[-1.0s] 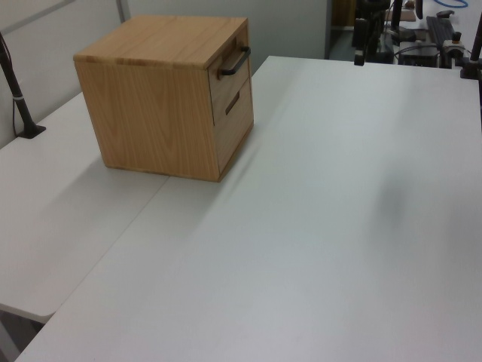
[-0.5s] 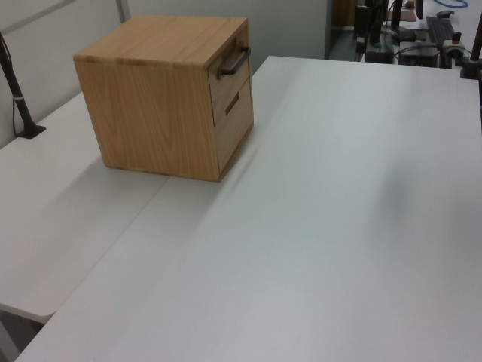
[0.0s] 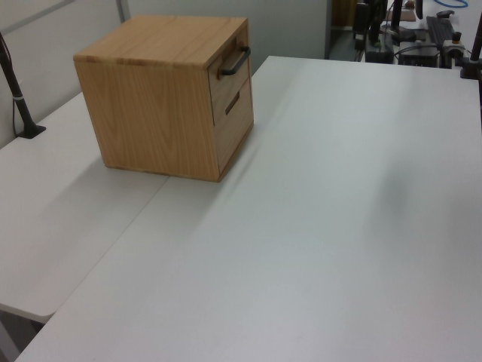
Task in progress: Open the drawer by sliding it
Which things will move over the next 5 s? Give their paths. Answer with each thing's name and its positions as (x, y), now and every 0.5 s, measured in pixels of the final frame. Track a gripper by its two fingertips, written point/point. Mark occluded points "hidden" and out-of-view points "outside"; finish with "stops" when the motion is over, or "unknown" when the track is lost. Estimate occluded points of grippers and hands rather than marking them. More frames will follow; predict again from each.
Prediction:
wooden drawer with black handle: (191, 72) (191, 72) (191, 72) (191, 72) (191, 72) (191, 72) (191, 72) (197, 72) (225, 75) (257, 78) (275, 80)
gripper: (372, 41)/(359, 51) (369, 41)/(357, 51) (341, 42)/(318, 45) (297, 58)/(267, 44) (258, 63)/(232, 41) (246, 71)/(227, 53) (241, 64)/(235, 58) (247, 62)/(242, 58) (282, 65)/(278, 61) (316, 67)/(311, 64) (339, 71)/(333, 68)

